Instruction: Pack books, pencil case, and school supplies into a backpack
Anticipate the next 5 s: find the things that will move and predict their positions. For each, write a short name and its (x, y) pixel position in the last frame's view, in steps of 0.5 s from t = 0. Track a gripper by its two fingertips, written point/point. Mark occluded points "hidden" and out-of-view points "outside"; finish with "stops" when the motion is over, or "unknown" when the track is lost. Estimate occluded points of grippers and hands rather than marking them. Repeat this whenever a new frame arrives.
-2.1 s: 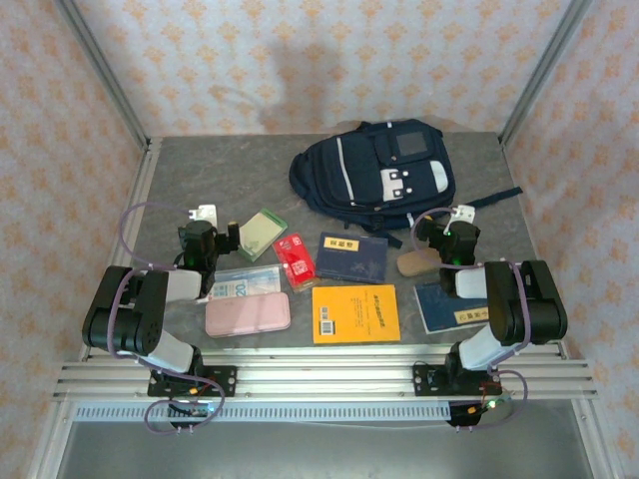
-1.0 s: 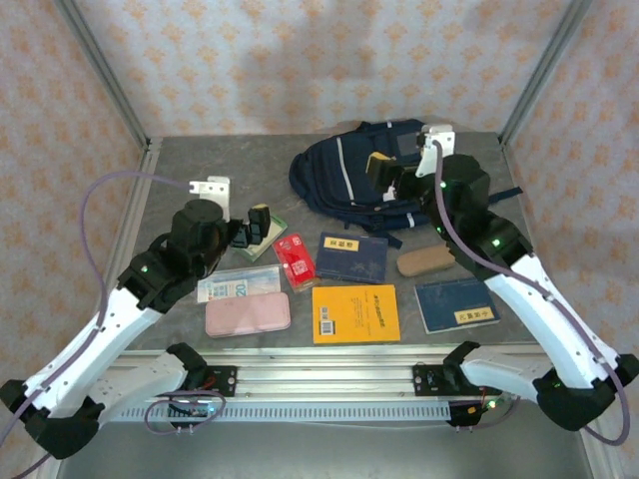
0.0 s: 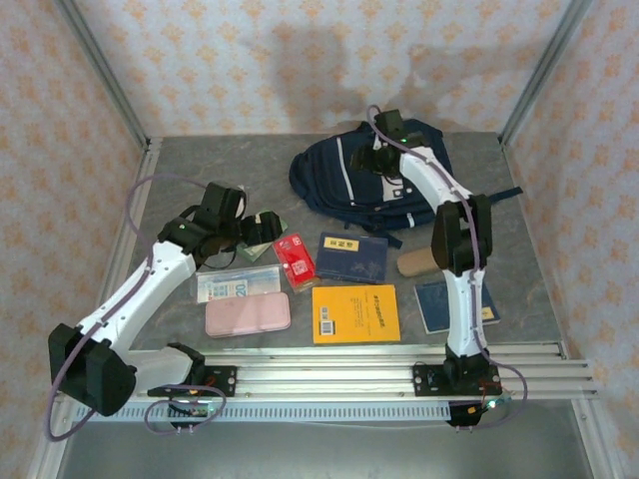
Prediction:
navy blue backpack: (374, 175) (372, 176) (370, 176) (369, 182) (359, 204) (355, 211) (357, 210) (360, 207) (360, 204) stops
left gripper: (272, 214)/(280, 226) (279, 219)/(285, 231) (278, 219)/(284, 231) (273, 218)/(279, 230) (268, 218)/(273, 230) (262, 217)/(267, 230) (258, 216)/(264, 230) (265, 219)/(271, 233) (298, 233)/(300, 248) (329, 246)/(326, 261) (332, 247)/(329, 262)
right gripper: (353, 155)/(359, 168) (335, 172)/(340, 182) (339, 166)/(341, 172) (354, 154)/(356, 160) (325, 192)/(328, 200) (300, 207)/(305, 222) (299, 215)/(304, 228) (314, 211)/(317, 217) (324, 189)/(325, 195) (329, 177)/(328, 183) (330, 177)/(329, 183)

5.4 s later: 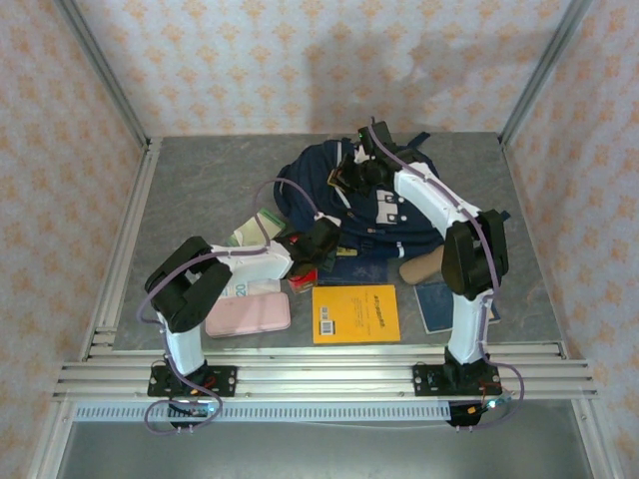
navy blue backpack: (361, 201) (362, 201) (363, 205) (365, 207) (366, 207) (368, 206) (371, 186) stops
left gripper: (335, 249)/(332, 262) (325, 248)/(323, 254) (302, 235)/(300, 240) (292, 222)/(291, 227) (291, 219)/(290, 224) (290, 218)/(289, 223) (290, 216)/(290, 222) (289, 213)/(289, 221) (288, 207)/(288, 217) (287, 194)/(287, 207) (307, 204)/(303, 219)
right gripper: (330, 177)/(329, 183) (330, 178)/(329, 184) (330, 184)/(329, 192) (333, 179)/(332, 193) (379, 233)/(383, 249) (376, 246)/(381, 252) (365, 204)/(368, 215) (327, 179)/(329, 195) (325, 187)/(329, 201) (340, 187)/(343, 194) (346, 178)/(348, 184)

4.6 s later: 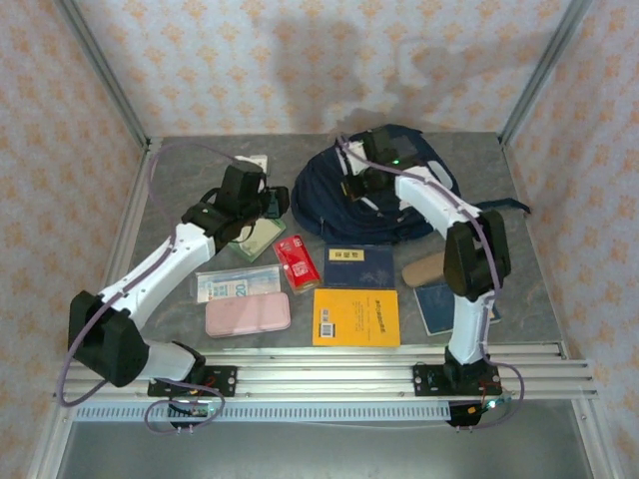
navy blue backpack: (374, 188) (372, 188) (371, 189) (369, 188) (370, 187) (371, 189) (371, 195) (370, 197) (370, 197) (364, 201) (363, 205)
left gripper: (287, 192)/(287, 205) (312, 207)/(307, 222) (328, 220)/(321, 236) (327, 221)/(321, 234) (321, 221)/(318, 228) (316, 221)/(313, 228) (319, 228)/(315, 235) (317, 231)/(313, 237) (316, 231)/(312, 237) (307, 228)/(303, 234) (308, 231)/(305, 237)
right gripper: (343, 187)/(345, 193) (347, 176)/(348, 182) (347, 171)/(348, 177) (346, 170)/(347, 176) (346, 169)/(347, 175) (345, 173)/(347, 179) (341, 181)/(343, 187) (338, 184)/(340, 190) (337, 184)/(339, 190) (330, 191)/(333, 197) (338, 205)/(345, 216)

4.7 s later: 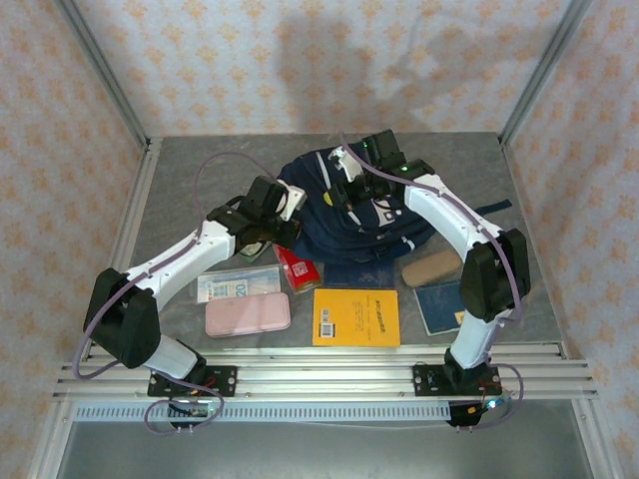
navy blue backpack: (360, 205) (365, 205) (370, 205) (374, 206) (373, 203) (368, 202) stops
left gripper: (301, 226)/(297, 233) (313, 234)/(310, 241) (326, 243)/(324, 249) (335, 248)/(333, 254) (337, 250)/(335, 255) (338, 258)/(336, 263) (343, 262)/(339, 272) (343, 263)/(338, 276) (337, 261)/(334, 271) (326, 257)/(324, 264) (320, 253)/(319, 259)
right gripper: (326, 196)/(329, 202) (347, 211)/(355, 226) (368, 226)/(382, 251) (368, 242)/(381, 279) (367, 249)/(373, 268) (367, 249)/(370, 258) (367, 245)/(370, 253) (366, 243)/(369, 251) (366, 243)/(369, 251) (368, 243)/(371, 251) (376, 240)/(379, 248)

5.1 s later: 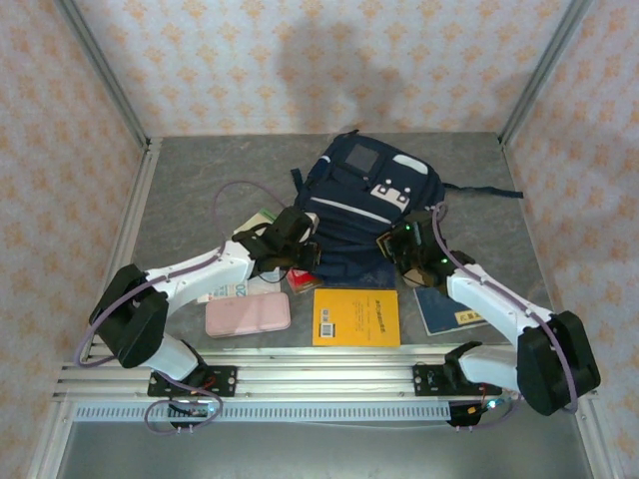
left gripper: (319, 252)/(318, 258) (322, 250)/(321, 256) (323, 254)/(323, 260) (321, 255)/(320, 261) (321, 254)/(319, 260) (319, 244)/(318, 250) (321, 249)/(321, 254) (327, 251)/(326, 257) (330, 250)/(329, 256) stops
right gripper: (378, 239)/(381, 247) (382, 229)/(394, 247) (357, 235)/(360, 249) (338, 259)/(352, 272) (336, 263)/(348, 271) (342, 259)/(347, 264) (343, 258)/(348, 263) (341, 254)/(346, 259) (340, 251)/(345, 256) stops

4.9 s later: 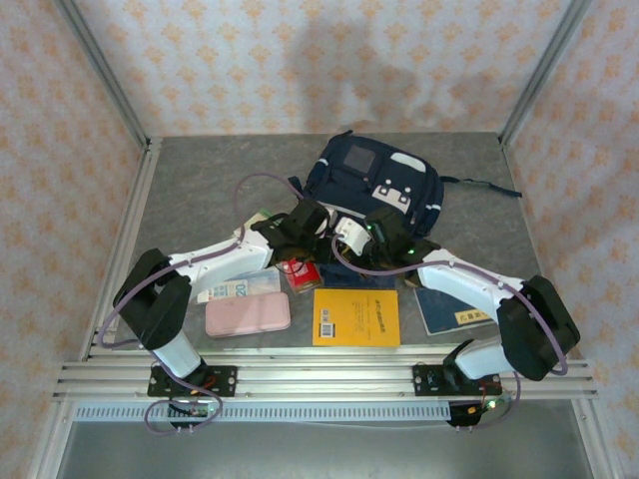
navy blue backpack: (371, 202) (370, 201) (369, 201) (369, 201) (370, 202) (372, 204) (372, 205) (372, 209) (371, 212) (371, 212) (369, 220)
left gripper: (332, 247)/(330, 253) (326, 243)/(324, 249) (327, 244)/(326, 250) (326, 248)/(324, 254) (319, 245)/(317, 253) (294, 227)/(292, 240) (307, 232)/(305, 246) (311, 222)/(316, 237) (310, 222)/(316, 233) (310, 217)/(316, 228) (315, 216)/(313, 228)
right gripper: (340, 249)/(345, 253) (337, 249)/(342, 253) (337, 249)/(342, 253) (339, 249)/(344, 254) (341, 250)/(346, 255) (346, 255)/(351, 260) (349, 255)/(357, 266) (349, 256)/(360, 278) (343, 261)/(355, 286) (339, 263)/(352, 287) (353, 262)/(364, 276)

